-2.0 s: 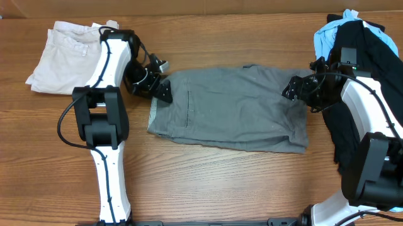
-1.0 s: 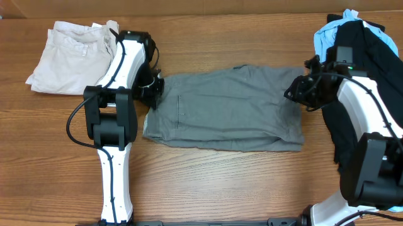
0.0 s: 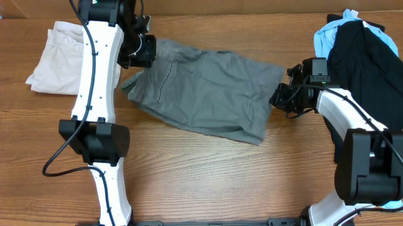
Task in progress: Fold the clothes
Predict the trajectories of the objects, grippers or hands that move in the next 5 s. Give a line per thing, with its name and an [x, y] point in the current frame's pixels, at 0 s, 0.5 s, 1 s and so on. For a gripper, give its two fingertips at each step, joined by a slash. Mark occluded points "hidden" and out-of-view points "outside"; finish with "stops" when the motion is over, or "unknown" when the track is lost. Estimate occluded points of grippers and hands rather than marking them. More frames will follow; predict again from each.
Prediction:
grey shorts: [207, 90] [210, 89] [225, 93] [232, 95] [234, 95] [234, 95] [234, 95] [234, 95] [234, 95] [226, 87] [210, 72]
robot's left gripper: [149, 65]/[149, 65] [162, 58]/[162, 58] [215, 56]/[215, 56] [246, 77]/[246, 77] [258, 80]/[259, 80] [252, 81]/[279, 86] [224, 78]/[250, 87] [230, 82]/[236, 85] [246, 108]/[251, 113] [218, 101]/[230, 116] [189, 72]/[204, 85]
robot's right gripper: [271, 101]/[271, 101] [263, 107]/[263, 107] [263, 107]/[263, 107] [263, 107]/[263, 107] [263, 107]/[263, 107] [266, 108]/[266, 108] [306, 83]/[308, 84] [309, 84]/[312, 86] [315, 87]/[318, 89] stops

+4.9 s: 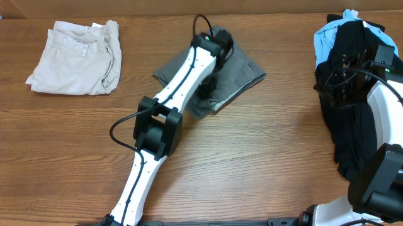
grey shorts: [210, 72] [210, 72] [210, 72] [210, 72] [210, 72] [207, 72] [170, 56] [113, 43] [48, 41] [43, 42] [53, 43]
robot's left gripper: [185, 80]/[199, 93] [229, 72]/[244, 93] [226, 83]/[242, 105] [223, 86]/[238, 105] [222, 82]/[234, 97] [221, 85]/[222, 86] [175, 43]/[176, 43] [110, 14]/[111, 14] [27, 9]/[28, 9] outside [41, 23]/[42, 23]
robot's right gripper: [314, 88]/[318, 90] [313, 87]/[319, 92] [313, 89]/[319, 93] [313, 89]/[320, 94] [313, 90]/[320, 94] [314, 91]/[321, 95] [314, 91]/[321, 96] [313, 93]/[320, 98] stops

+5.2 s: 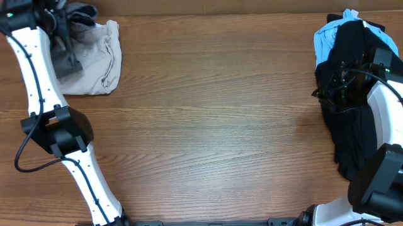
grey shorts: [57, 43] [68, 49] stops
robot's left gripper: [59, 24]/[61, 24] [95, 41]/[117, 41] [102, 23]/[132, 26] [63, 3]/[107, 8] [39, 24]/[92, 29] stops
robot's right gripper: [313, 95]/[319, 100] [313, 95]/[319, 100] [312, 95]/[320, 101] [312, 92]/[324, 101] [319, 72]/[350, 80] [341, 103]/[387, 111] [337, 111]/[382, 118] [312, 83]/[351, 80] [290, 119]/[323, 113] [293, 124]/[325, 123] [291, 128]/[322, 127]

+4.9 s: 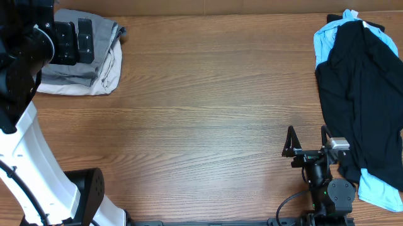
robot's left gripper: [37, 25]/[90, 30] [37, 25]/[90, 30] [37, 25]/[90, 30] [48, 49]/[97, 53] [75, 61]/[118, 66] [96, 106]/[134, 112] [100, 126]/[136, 128] [103, 133]/[138, 133] stops

